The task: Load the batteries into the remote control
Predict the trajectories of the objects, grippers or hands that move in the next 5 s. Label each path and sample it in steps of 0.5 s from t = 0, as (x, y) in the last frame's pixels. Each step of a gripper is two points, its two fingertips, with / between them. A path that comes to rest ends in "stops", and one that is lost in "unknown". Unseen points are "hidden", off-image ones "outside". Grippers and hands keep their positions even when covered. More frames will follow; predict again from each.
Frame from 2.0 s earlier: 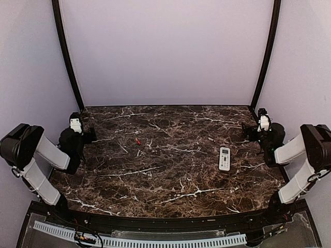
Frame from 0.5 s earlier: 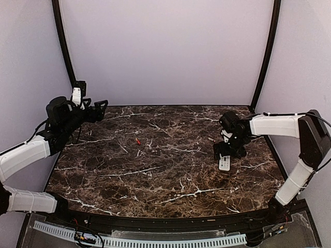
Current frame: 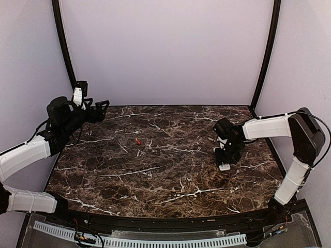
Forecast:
white remote control: (222, 159) (200, 151) (159, 144) (156, 150) (153, 153) (150, 151) (145, 131) (145, 120) (148, 121) (148, 120) (152, 112)
gray battery cover: hidden hidden hidden hidden hidden hidden (152, 121) (153, 120) (156, 121) (155, 120) (155, 109)
robot's left gripper: (93, 100)/(109, 103) (108, 103)/(120, 111) (146, 136)/(146, 162) (145, 139)/(142, 160) (146, 142)/(145, 152) (147, 147)/(146, 153) (136, 130)/(139, 136) (138, 128)/(140, 133) (143, 131)/(144, 136) (139, 121)/(145, 138) (140, 115)/(156, 140)
robot's right gripper: (218, 163)/(227, 162) (200, 158)/(207, 154) (160, 153)/(164, 146) (155, 162)/(159, 154) (155, 164)/(158, 156) (155, 167)/(160, 152) (177, 127)/(182, 100) (161, 137)/(160, 114) (154, 131)/(152, 122) (152, 128)/(151, 123) (151, 115)/(153, 112)

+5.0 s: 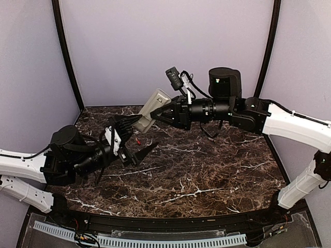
white remote control: (152, 111) (152, 112) (150, 113) (151, 117) (155, 120) (159, 122) (156, 123) (150, 123) (149, 124) stops
gray battery cover: (155, 109) (154, 109) (152, 110) (153, 116) (159, 119) (164, 122) (161, 121) (155, 119) (155, 120) stops
robot's left gripper: (141, 115)/(157, 141) (134, 105)/(154, 127) (133, 108)/(151, 127) (138, 113)/(150, 134) (152, 129)/(157, 142) (155, 131)/(158, 141) (156, 133)/(158, 138) (149, 136)/(153, 139) stops
robot's right gripper: (151, 115)/(153, 113) (150, 115)/(153, 113) (149, 115)/(151, 113) (154, 127)/(154, 123) (161, 128)/(160, 122) (162, 129)/(161, 124) (162, 132)/(159, 116) (168, 135)/(173, 108) (158, 135)/(161, 109) (153, 136)/(156, 109) (152, 133)/(154, 109)

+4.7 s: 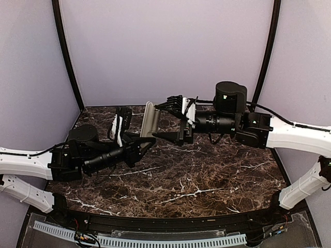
white remote control: (149, 125) (151, 127) (151, 131) (152, 134) (153, 135) (153, 135) (154, 135) stops
gray battery cover: (155, 120) (156, 124) (157, 127) (157, 131) (158, 131) (158, 132) (159, 131) stops
robot's left gripper: (151, 138)/(155, 140) (151, 138)/(155, 140) (151, 141)/(154, 143) (152, 146)/(156, 148) (153, 147)/(157, 149) (153, 147)/(157, 149) (153, 147)/(157, 149) (156, 150)/(160, 151) (159, 148)/(162, 149) stops
robot's right gripper: (153, 135)/(156, 109) (152, 134)/(154, 112) (154, 150)/(155, 132) (158, 143)/(160, 121) (158, 142)/(160, 121) (157, 142)/(159, 122) (159, 146)/(160, 132) (162, 142)/(163, 122) (161, 140)/(163, 117) stops

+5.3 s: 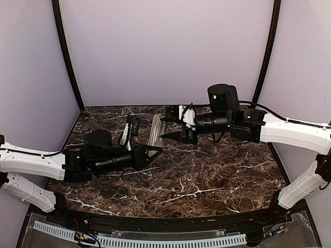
white remote control: (157, 136) (157, 137) (157, 138) (157, 138) (157, 138) (155, 140) (154, 143) (153, 153) (154, 160) (151, 154) (151, 153)
gray battery cover: (161, 132) (162, 134) (162, 134) (162, 134) (162, 135) (161, 136) (160, 140) (159, 151) (161, 158) (165, 162) (160, 169)
robot's left gripper: (159, 149)/(161, 150) (158, 150)/(161, 151) (157, 149)/(160, 150) (157, 150)/(160, 151) (157, 150)/(160, 152) (156, 151)/(159, 152) (154, 150)/(158, 152) (154, 161)/(158, 163) (151, 169)/(154, 170) (150, 163)/(154, 165) (150, 161)/(153, 163)
robot's right gripper: (161, 137)/(162, 122) (162, 135)/(162, 125) (162, 131)/(162, 124) (163, 128)/(163, 125) (163, 125)/(163, 125) (163, 127)/(163, 127) (163, 130)/(163, 127) (163, 145)/(163, 141) (166, 158)/(167, 155) (171, 167)/(172, 164) (172, 170)/(173, 165)

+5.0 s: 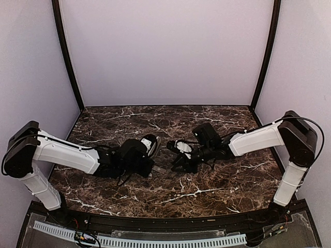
white remote control: (152, 153) (144, 142) (137, 133) (132, 127) (132, 126) (131, 122) (132, 121) (139, 124) (154, 132) (171, 149) (188, 166)
robot's left gripper: (149, 160)/(153, 162) (140, 137)/(144, 139) (136, 136)/(140, 138) (134, 139)/(138, 140) (134, 138)/(138, 140) (132, 132)/(137, 134) (135, 133)/(139, 135) (136, 134)/(140, 136) (127, 133)/(143, 140) (105, 134)/(124, 139) (103, 123)/(122, 127)
robot's right gripper: (172, 169)/(173, 165) (155, 129)/(167, 121) (128, 125)/(142, 121) (127, 124)/(136, 122) (126, 124)/(135, 122) (124, 117)/(133, 115) (124, 119)/(136, 116) (125, 120)/(134, 118) (153, 124)/(162, 122) (186, 168)/(195, 163) (189, 176)/(201, 167)

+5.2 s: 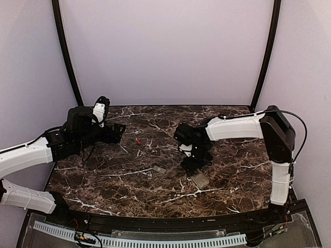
small pale battery: hidden (212, 139) (212, 139) (211, 139) (210, 141) (200, 136) (185, 132) (177, 130) (186, 137) (199, 155) (198, 166)
robot's left gripper: (107, 122)/(125, 127) (110, 115)/(125, 118) (118, 116)/(131, 119) (119, 116)/(132, 119) (119, 116)/(132, 119) (121, 116)/(133, 119) (125, 114)/(134, 118) (132, 116)/(139, 124) (136, 120)/(143, 129) (143, 138)/(149, 149) (143, 138)/(149, 150)
robot's right gripper: (189, 174)/(202, 165) (207, 136)/(218, 130) (213, 142)/(222, 138) (212, 141)/(216, 139) (211, 141)/(211, 141) (205, 142)/(205, 141) (182, 136)/(182, 135) (177, 132)/(177, 131) (183, 130)/(183, 129) (201, 159)/(201, 159) (193, 169)/(194, 168)

